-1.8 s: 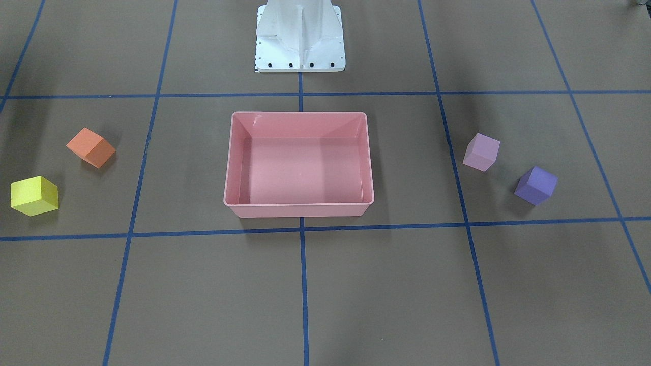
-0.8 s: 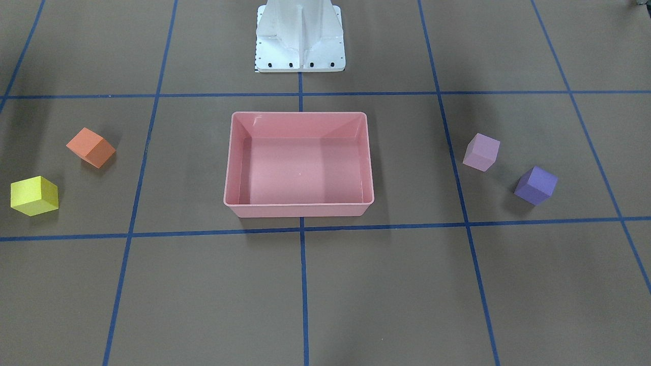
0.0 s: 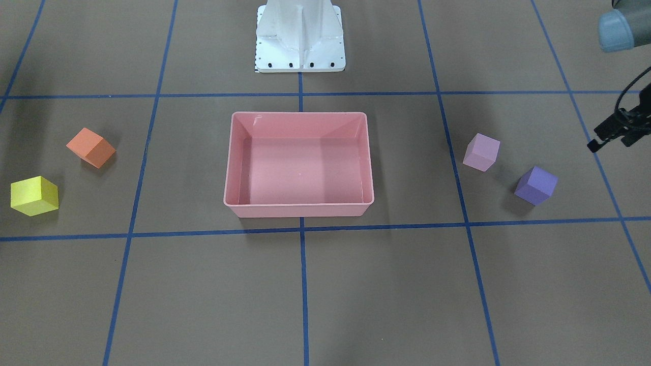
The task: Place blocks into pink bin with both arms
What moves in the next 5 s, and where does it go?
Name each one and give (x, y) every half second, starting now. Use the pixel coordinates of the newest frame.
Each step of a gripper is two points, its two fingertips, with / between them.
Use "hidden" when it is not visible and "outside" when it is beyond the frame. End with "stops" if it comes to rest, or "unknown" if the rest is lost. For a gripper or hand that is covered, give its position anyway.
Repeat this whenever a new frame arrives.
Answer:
light pink block: (481, 151) (481, 151) (481, 151) (481, 151) (481, 152) (481, 152) (480, 149) (477, 143) (473, 137) (459, 128) (445, 118)
robot's left gripper: (624, 145)/(592, 150) (550, 138)/(518, 145) (508, 142)/(472, 133) (509, 151)/(474, 137) (508, 157)/(473, 143) (502, 158)/(468, 145) (500, 163)/(468, 150) (497, 164)/(466, 153) (485, 142)/(463, 136) (476, 129)/(451, 125) (456, 125)/(431, 122)
robot's right gripper: outside outside outside outside outside outside outside outside outside (17, 144)/outside (97, 131)/(61, 152)

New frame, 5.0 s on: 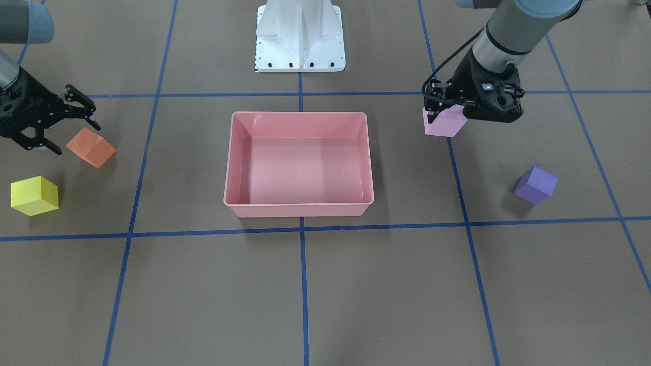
light pink block: (445, 118) (408, 114) (372, 110) (334, 112) (301, 128) (304, 152) (306, 168) stops
orange block: (91, 147) (91, 147) (91, 147) (91, 147) (91, 147) (91, 147) (93, 147) (107, 143) (141, 133) (175, 124) (210, 117)
robot's left gripper: (455, 125)/(430, 122) (410, 120)/(385, 118) (388, 117)/(363, 116) (344, 113)/(319, 113) (310, 128)/(285, 129) (303, 135)/(272, 136) (304, 132)/(264, 133) (303, 130)/(263, 130) (350, 127)/(308, 125) (497, 153)/(452, 145) (561, 171)/(518, 162)
robot's right gripper: (98, 130)/(61, 152) (102, 133)/(70, 158) (110, 139)/(79, 163) (106, 138)/(75, 162) (102, 137)/(71, 160) (101, 138)/(70, 160) (104, 137)/(74, 158) (109, 137)/(89, 152) (99, 138)/(77, 154) (156, 124)/(128, 136) (238, 114)/(210, 120)

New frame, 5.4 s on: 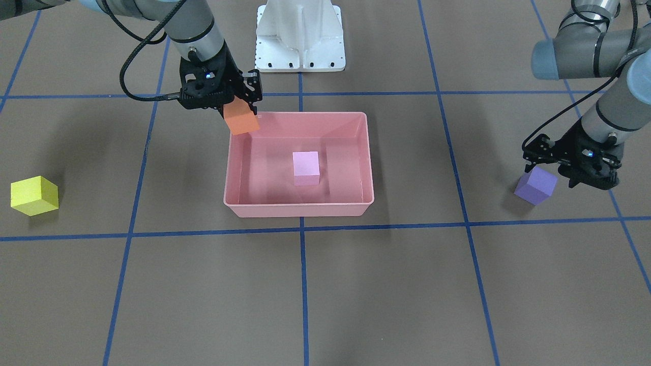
orange block: (240, 115) (248, 121) (252, 126) (252, 130) (253, 134) (256, 135) (252, 152) (251, 156) stops
purple block: (536, 185) (536, 185) (536, 185) (536, 185) (536, 185) (536, 185) (536, 185) (534, 174) (480, 153) (403, 128) (342, 114)
robot's left gripper: (569, 185)/(528, 171) (576, 187)/(537, 172) (579, 190)/(541, 177) (568, 191)/(531, 179) (557, 190)/(521, 178) (557, 190)/(522, 179) (553, 190)/(519, 178) (542, 183)/(520, 176) (541, 152)/(516, 145) (447, 113)/(420, 111) (347, 112)/(321, 113)
robot's right gripper: (254, 114)/(228, 118) (264, 119)/(238, 123) (266, 127)/(240, 130) (265, 131)/(240, 134) (266, 134)/(240, 136) (268, 132)/(243, 134) (275, 128)/(241, 132) (284, 124)/(246, 128) (262, 132)/(221, 136) (165, 159)/(117, 167) (66, 171)/(14, 182)

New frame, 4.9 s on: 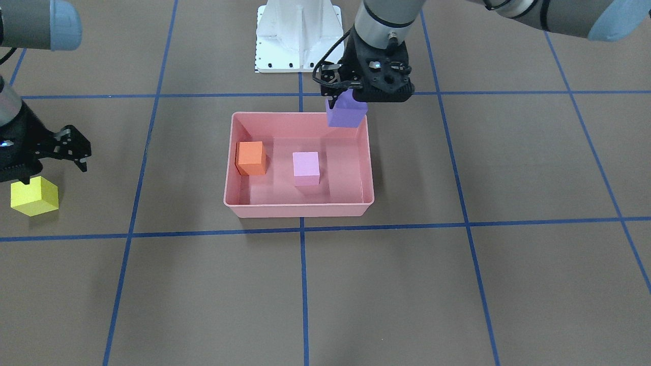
purple block: (346, 109) (331, 131) (331, 145) (341, 154) (348, 162) stops
yellow block: (35, 195) (35, 195) (35, 195) (35, 195) (35, 195) (35, 196) (38, 196) (35, 198) (119, 171) (207, 142) (277, 125)
robot's left gripper: (360, 107)/(333, 107) (335, 133)/(311, 134) (339, 138)/(311, 140) (346, 134)/(306, 135) (347, 133)/(307, 134) (346, 133)/(307, 134) (347, 133)/(307, 134) (348, 128)/(308, 129) (418, 125)/(375, 123) (535, 138)/(489, 131) (582, 141)/(533, 133)
robot's right gripper: (83, 169)/(30, 180) (40, 180)/outside (34, 188)/outside (33, 190)/outside (39, 189)/outside (52, 189)/(9, 201) (57, 193)/(19, 204) (48, 195)/(20, 207) (95, 174)/(63, 186) (229, 133)/(199, 140) (291, 119)/(266, 124)

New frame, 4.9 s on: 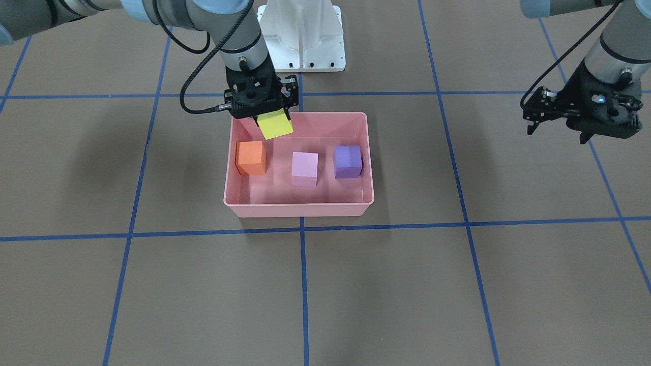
yellow block: (274, 121) (286, 139) (292, 146) stops
robot's left gripper: (579, 141)/(530, 132) (584, 142)/(535, 133) (588, 139)/(539, 132) (619, 140)/(569, 136) (638, 136)/(589, 136) outside/(628, 115) outside outside stops
robot's right gripper: (286, 120)/(260, 126) (298, 116)/(267, 123) (293, 117)/(254, 125) (203, 136)/(158, 142) (104, 166)/(55, 165) outside outside outside outside outside outside

